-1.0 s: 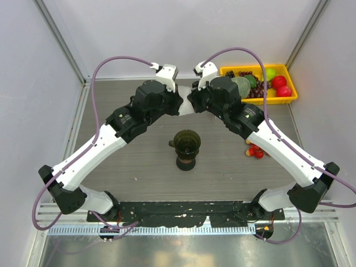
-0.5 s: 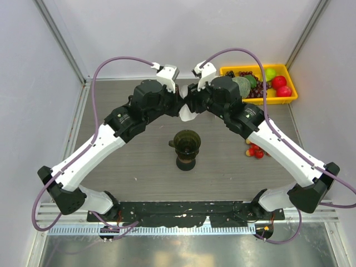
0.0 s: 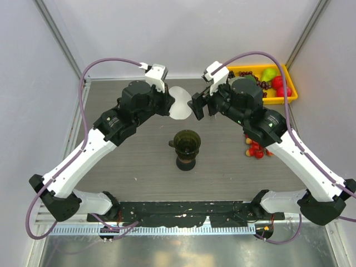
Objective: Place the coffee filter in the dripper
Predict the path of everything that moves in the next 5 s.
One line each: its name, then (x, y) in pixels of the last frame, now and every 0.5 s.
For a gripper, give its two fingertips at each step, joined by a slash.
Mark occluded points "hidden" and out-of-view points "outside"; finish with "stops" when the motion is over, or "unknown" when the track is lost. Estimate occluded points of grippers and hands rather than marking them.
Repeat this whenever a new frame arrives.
white paper coffee filter: (179, 103) (172, 121) (178, 136) (183, 141) (184, 141) stops
robot's left gripper: (173, 98)/(174, 98) (170, 114)/(171, 115) (176, 131)/(178, 133) (181, 131)/(186, 136) (166, 122)/(175, 128) (153, 114)/(161, 115) (146, 109)/(153, 107) stops
robot's right gripper: (188, 103)/(206, 88) (212, 114)/(230, 94) (216, 123)/(231, 105) (215, 124)/(230, 107) (210, 126)/(217, 113) (186, 133)/(186, 132) (184, 139)/(184, 139) (186, 147)/(185, 145) (186, 147)/(185, 142) (186, 144)/(184, 137) (186, 148)/(185, 141)

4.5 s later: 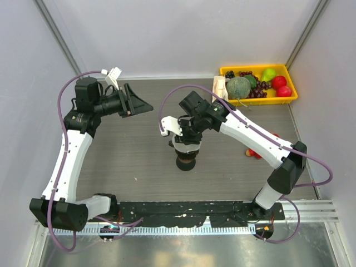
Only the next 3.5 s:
robot's left gripper: (147, 108)/(152, 107) (147, 109)/(152, 107) (147, 110)/(152, 108) (147, 110)/(152, 108) (146, 111)/(151, 110) (133, 116)/(144, 121) (123, 137)/(139, 142) (118, 139)/(136, 144)
robot's right gripper: (186, 145)/(184, 137) (186, 148)/(185, 141) (185, 148)/(184, 141) (185, 145)/(184, 138) (185, 130)/(184, 122) (232, 112)/(237, 106) (230, 136)/(246, 129) (231, 136)/(248, 129)

